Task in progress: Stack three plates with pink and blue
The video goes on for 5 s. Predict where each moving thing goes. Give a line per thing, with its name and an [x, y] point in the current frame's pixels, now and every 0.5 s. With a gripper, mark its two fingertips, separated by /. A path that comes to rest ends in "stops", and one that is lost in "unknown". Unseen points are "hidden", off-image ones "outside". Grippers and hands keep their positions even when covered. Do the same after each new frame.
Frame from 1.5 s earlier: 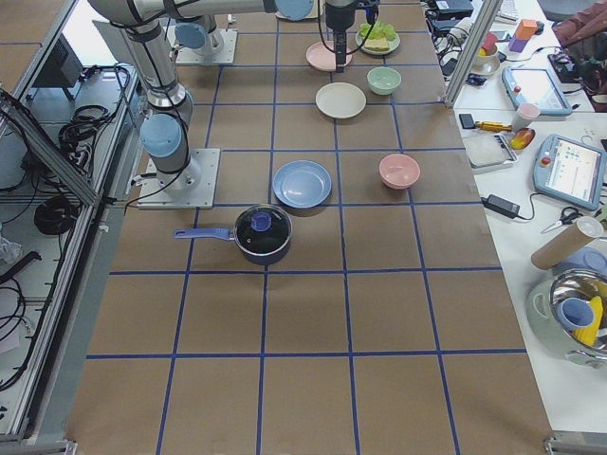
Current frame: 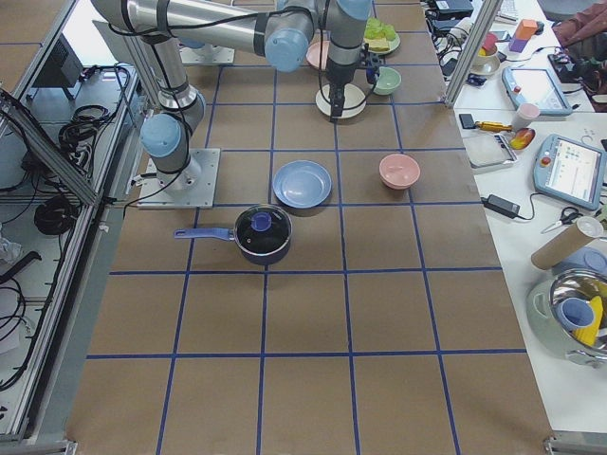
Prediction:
blue plate: [302, 184] [302, 184] [302, 184] [302, 184] [302, 184] [302, 184] [306, 185] [313, 183] [326, 176] [332, 170] [334, 165]
pink plate: [328, 55] [328, 55] [328, 55] [328, 55] [328, 55] [328, 55] [334, 55] [339, 60] [344, 77] [345, 85] [343, 90]
left gripper: [335, 122]/[335, 117] [322, 172]/[322, 167] [312, 208]/[313, 202] [308, 215]/[309, 208] [305, 218]/[307, 211] [304, 219]/[305, 212] [307, 217]/[309, 213] [315, 213]/[316, 210] [329, 203]/[330, 201] [335, 197]/[336, 194] [337, 191]/[338, 188]
right gripper: outside outside outside [333, 39]/[333, 34] [332, 52]/[332, 47] [330, 72]/[330, 67] [335, 69]/[335, 66] [340, 73]/[340, 70] [347, 90]/[347, 87] [349, 98]/[348, 95] [346, 101]/[346, 97]

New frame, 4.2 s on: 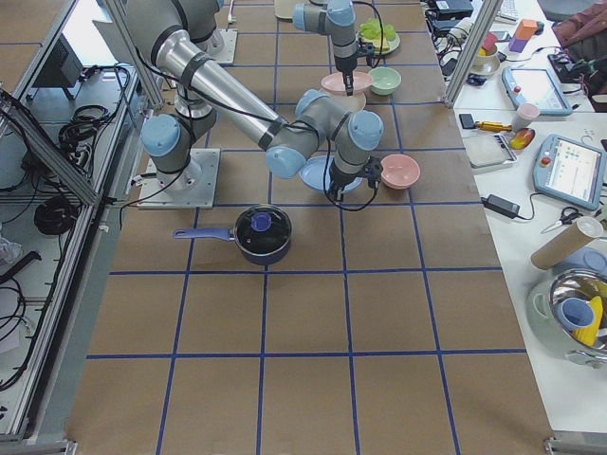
blue plate: [330, 173] [333, 169] [335, 164] [338, 159] [339, 138] [340, 116] [341, 97] stops
pink plate: [346, 82] [344, 87] [342, 92] [340, 96] stops
left gripper: [334, 200]/[335, 197] [336, 195]/[337, 192] [338, 190]/[339, 187] [339, 184]/[340, 181] [338, 159]/[339, 157] [336, 133]/[337, 130] [334, 110]/[335, 107] [332, 103]/[333, 100] [330, 102]/[331, 100] [332, 106]/[333, 102] [344, 104]/[344, 99]

